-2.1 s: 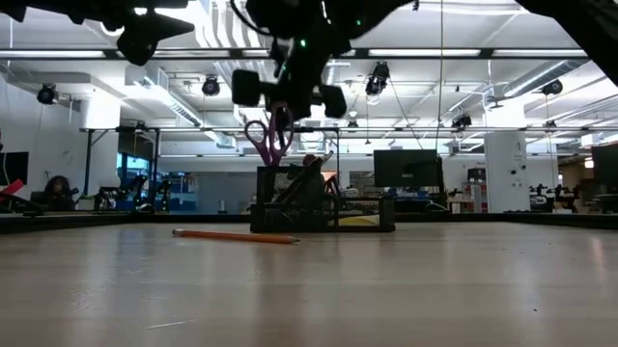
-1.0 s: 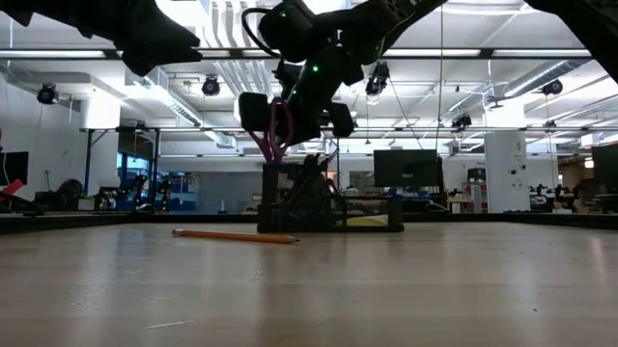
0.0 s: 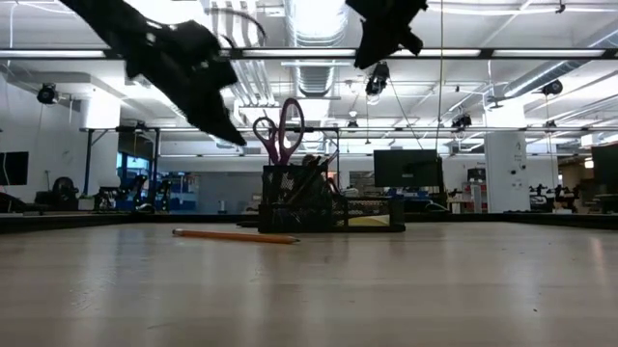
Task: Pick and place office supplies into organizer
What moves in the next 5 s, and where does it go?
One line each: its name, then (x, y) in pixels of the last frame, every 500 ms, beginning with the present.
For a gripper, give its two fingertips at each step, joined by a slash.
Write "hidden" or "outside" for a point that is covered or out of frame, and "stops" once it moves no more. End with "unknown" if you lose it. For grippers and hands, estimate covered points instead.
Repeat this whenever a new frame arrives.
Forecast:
purple-handled scissors: (279, 158) (279, 158) (279, 158) (279, 158) (279, 158) (279, 158) (279, 158) (279, 158) (291, 162) (302, 166) (314, 170)
dark pen: (266, 225) (266, 225) (266, 225) (266, 225) (255, 224) (237, 163) (250, 151) (269, 151) (275, 165) (280, 179) (286, 193)
robot's left gripper: (240, 139)/(238, 137) (247, 194)/(242, 195) (242, 218)/(238, 219) (243, 221)/(242, 222) (231, 219)/(231, 219) (206, 155)/(206, 155) (221, 120)/(219, 120) (237, 126)/(235, 126) (242, 139)/(241, 140) (273, 137)/(265, 141) (240, 101)/(235, 100)
robot's right gripper: (353, 68)/(357, 70) (358, 83)/(360, 85) (352, 87)/(355, 89) (353, 87)/(355, 89) (353, 87)/(355, 89) (364, 116)/(367, 118) (370, 131)/(373, 132) (376, 125)/(378, 127) (379, 110)/(381, 112) (385, 121)/(387, 123) (373, 104)/(374, 107)

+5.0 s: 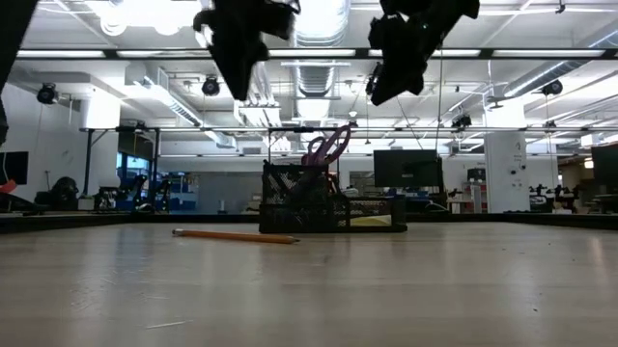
orange pencil: (236, 236) (236, 236) (238, 235) (243, 232) (249, 229) (256, 236) (241, 236) stops
robot's left gripper: (240, 101)/(235, 100) (194, 114)/(191, 112) (161, 176)/(161, 176) (162, 208)/(162, 208) (173, 202)/(173, 202) (174, 203)/(174, 203) (187, 193)/(187, 193) (171, 201)/(171, 201) (173, 214)/(172, 214) (188, 213)/(171, 218) (177, 231)/(167, 234)
robot's right gripper: (373, 104)/(374, 107) (351, 99)/(351, 103) (297, 133)/(301, 139) (284, 210)/(290, 212) (293, 234)/(299, 234) (292, 245)/(298, 245) (300, 251)/(301, 251) (305, 258)/(306, 258) stops

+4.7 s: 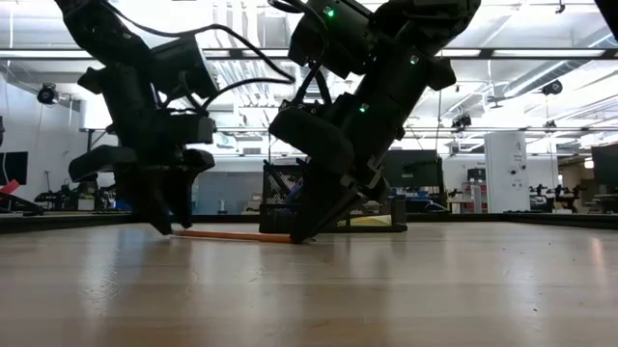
orange pencil: (241, 236) (241, 236) (245, 223) (261, 160) (251, 126) (257, 147) (272, 156) (275, 176) stops
robot's left gripper: (185, 219)/(167, 224) (176, 232)/(172, 233) (175, 226)/(174, 226) (207, 151)/(207, 152) (220, 87)/(219, 87) (231, 113)/(230, 113) (253, 115)/(253, 116) (252, 123)/(246, 127) (233, 68)/(228, 71) (186, 12)/outside (144, 17)/outside
robot's right gripper: (304, 260)/(305, 260) (303, 259)/(304, 259) (294, 243)/(295, 243) (331, 153)/(332, 153) (393, 134)/(394, 134) (392, 135)/(393, 134) (393, 136)/(394, 136) (393, 136)/(394, 135) (368, 133)/(369, 134) (386, 96)/(387, 96) (440, 47)/(440, 48)

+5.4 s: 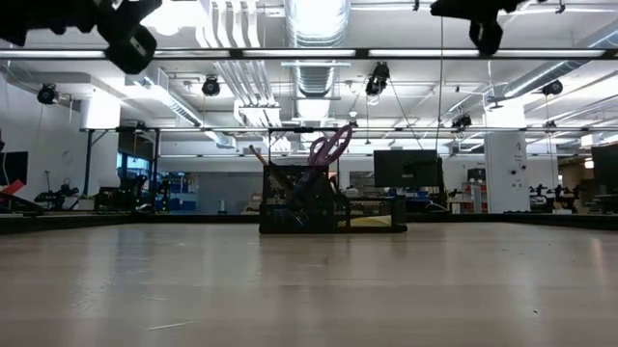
robot's left gripper: outside outside (122, 33)/(104, 16) (125, 44)/(107, 26) (116, 41)/(95, 27) (120, 70)/(101, 57) (121, 74)/(101, 61) stops
robot's right gripper: (430, 10)/(430, 11) (450, 30)/(450, 31) (459, 67)/(459, 68) (457, 78)/(457, 79) (457, 81)/(457, 82) (465, 92)/(465, 93) stops

